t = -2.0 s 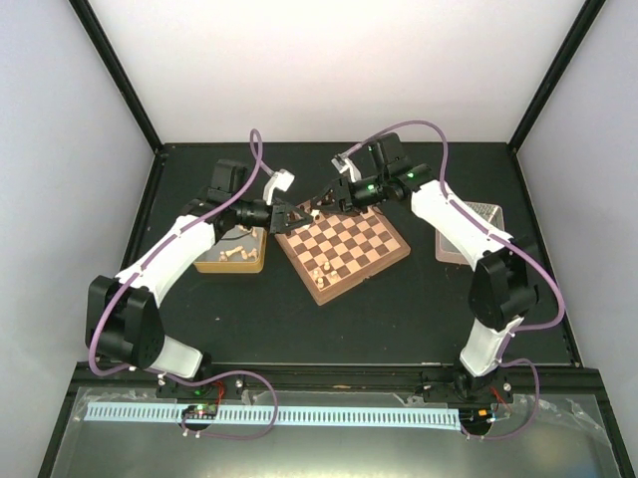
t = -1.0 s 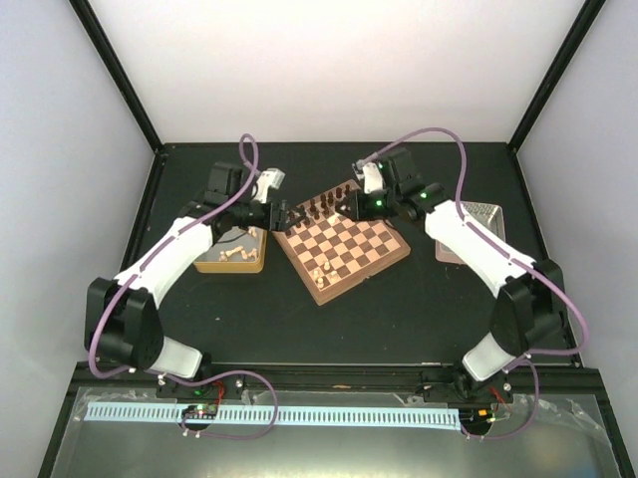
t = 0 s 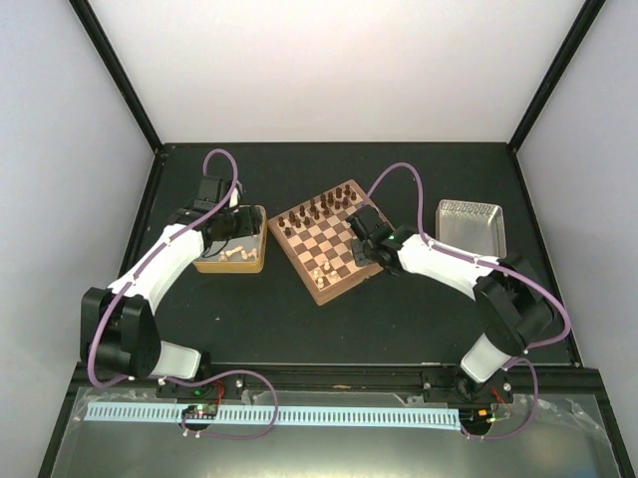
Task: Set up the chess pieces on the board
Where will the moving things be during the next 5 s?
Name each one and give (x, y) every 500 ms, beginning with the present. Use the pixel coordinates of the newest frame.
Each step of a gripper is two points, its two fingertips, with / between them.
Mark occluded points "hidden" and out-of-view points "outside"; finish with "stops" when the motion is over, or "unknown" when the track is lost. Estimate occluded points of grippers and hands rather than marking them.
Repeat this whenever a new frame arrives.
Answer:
left gripper: (260, 218)/(258, 230) (260, 218)/(258, 230) (260, 218)/(258, 230) (255, 225)/(252, 235) (255, 226)/(249, 233) (255, 227)/(247, 233) (255, 229)/(250, 233) (252, 221)/(248, 226) (290, 221)/(287, 226) (355, 233)/(350, 238) (389, 235)/(384, 240)
right gripper: (358, 262)/(364, 265) (358, 264)/(364, 267) (357, 263)/(363, 266) (352, 245)/(360, 250) (355, 243)/(363, 248) (356, 241)/(364, 246) (356, 241)/(364, 246) (335, 225)/(341, 235) (343, 216)/(347, 226) (398, 235)/(402, 244) (430, 254)/(436, 263)

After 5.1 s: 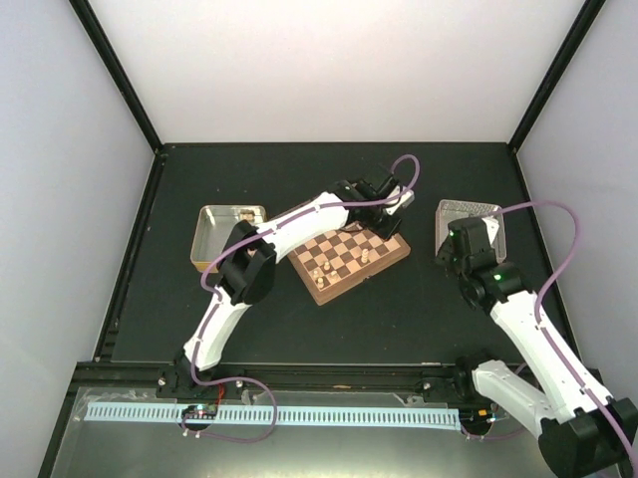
left gripper: (395, 234)/(390, 239) (393, 242)/(388, 246) (394, 245)/(389, 249) (384, 212)/(377, 218) (298, 205)/(295, 212) (285, 208)/(283, 216) (275, 211)/(273, 219) (259, 223)/(252, 229) (254, 236)/(247, 240) (266, 224)/(262, 229) (290, 218)/(287, 223)
right gripper: (436, 259)/(442, 267) (441, 263)/(447, 271) (441, 263)/(447, 271) (422, 256)/(430, 263) (389, 232)/(394, 239) (386, 237)/(393, 241) (385, 242)/(393, 244) (385, 236)/(394, 238) (384, 227)/(393, 232) (387, 223)/(395, 229) (393, 222)/(400, 229)

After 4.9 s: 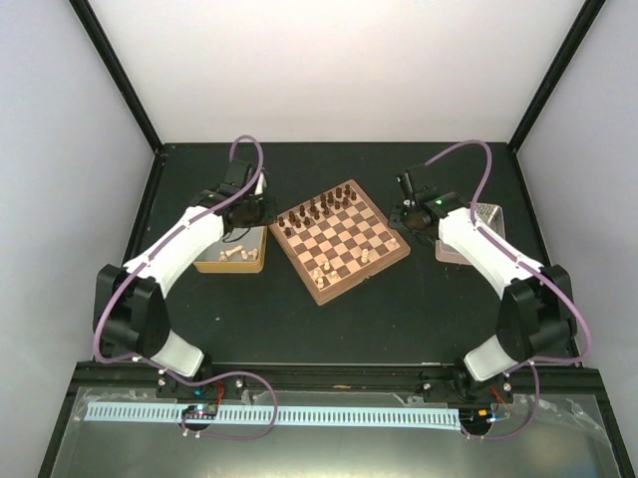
left gripper: (276, 215)/(274, 220) (343, 230)/(339, 233) (354, 252)/(349, 256) (353, 264)/(349, 267) (345, 254)/(340, 258) (337, 243)/(330, 247) (293, 227)/(288, 234) (271, 222)/(268, 230) stops
right gripper: (390, 220)/(397, 227) (407, 230)/(415, 236) (410, 237)/(418, 242) (410, 237)/(418, 242) (404, 237)/(412, 242) (399, 236)/(406, 243) (361, 253)/(369, 260) (344, 264)/(352, 271) stops

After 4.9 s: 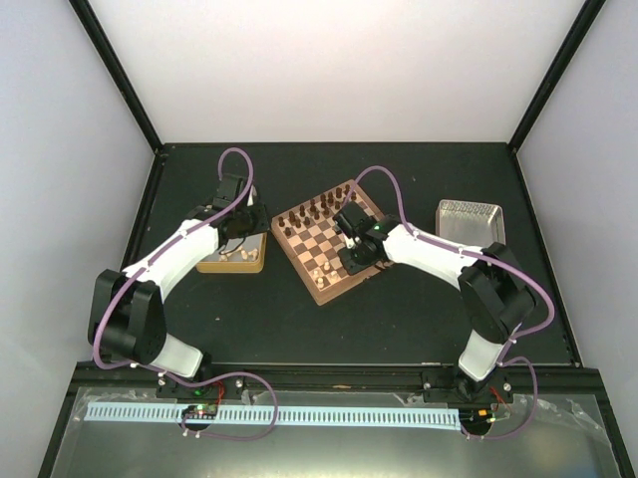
white pawn: (244, 255) (244, 255) (244, 255) hidden hidden hidden hidden hidden hidden hidden (337, 261)
left gripper: (269, 223)/(266, 231) (268, 225)/(265, 233) (261, 235)/(254, 241) (253, 255)/(244, 259) (250, 253)/(243, 256) (255, 235)/(251, 237) (302, 230)/(299, 234) (339, 252)/(335, 254) (340, 258)/(336, 260) stops
right gripper: (345, 268)/(351, 274) (345, 268)/(351, 274) (345, 260)/(352, 265) (345, 254)/(352, 259) (344, 249)/(351, 255) (354, 237)/(360, 243) (386, 228)/(391, 235) (398, 236)/(405, 242) stops

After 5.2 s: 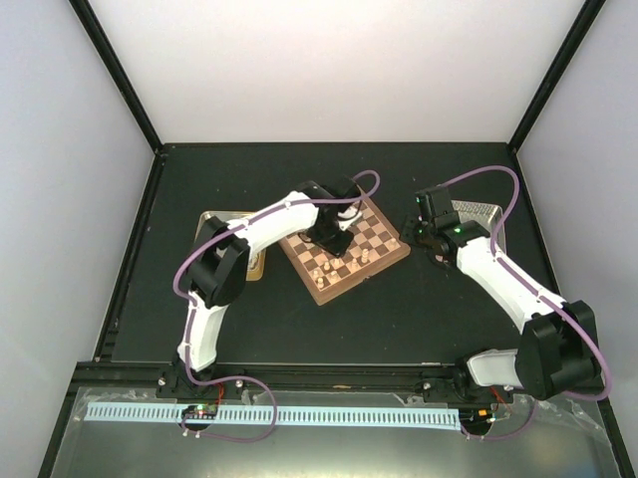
tall white chess piece: hidden (230, 254) (230, 254) (230, 252) (231, 250) hidden (264, 205) (327, 218) (339, 230) (355, 225) hidden
left gripper: (343, 254)/(336, 257) (259, 233)/(251, 237) (239, 254)/(229, 254) (235, 247)/(226, 247) (236, 245)/(228, 245) (235, 249)/(230, 250) (264, 213)/(262, 218) (326, 228)/(325, 232) (339, 236)/(337, 241) (317, 220)/(314, 227) (264, 211)/(260, 219)
right gripper: (400, 238)/(407, 244) (400, 238)/(407, 244) (399, 234)/(406, 240) (399, 233)/(406, 239) (398, 233)/(405, 239) (398, 233)/(405, 240) (373, 208)/(378, 218) (337, 204)/(340, 210) (339, 220)/(342, 226) (354, 215)/(357, 220) (372, 240)/(376, 245)

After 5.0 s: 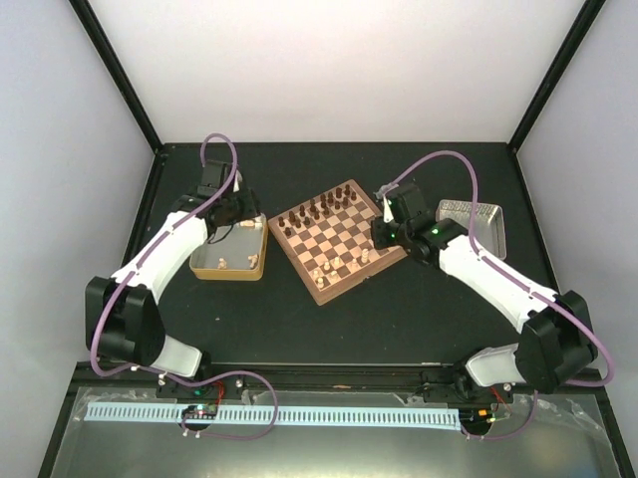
left gripper: (260, 210)/(256, 218) (254, 214)/(249, 222) (254, 214)/(249, 222) (256, 216)/(251, 223) (293, 230)/(288, 237) (358, 258)/(351, 263) (356, 267)/(348, 270) (350, 270)/(344, 273) (348, 271)/(342, 275) (345, 273)/(339, 276) (343, 274)/(337, 278)
right gripper: (373, 242)/(378, 247) (361, 255)/(366, 260) (349, 266)/(354, 271) (356, 262)/(362, 266) (372, 254)/(379, 259) (388, 250)/(395, 255) stops

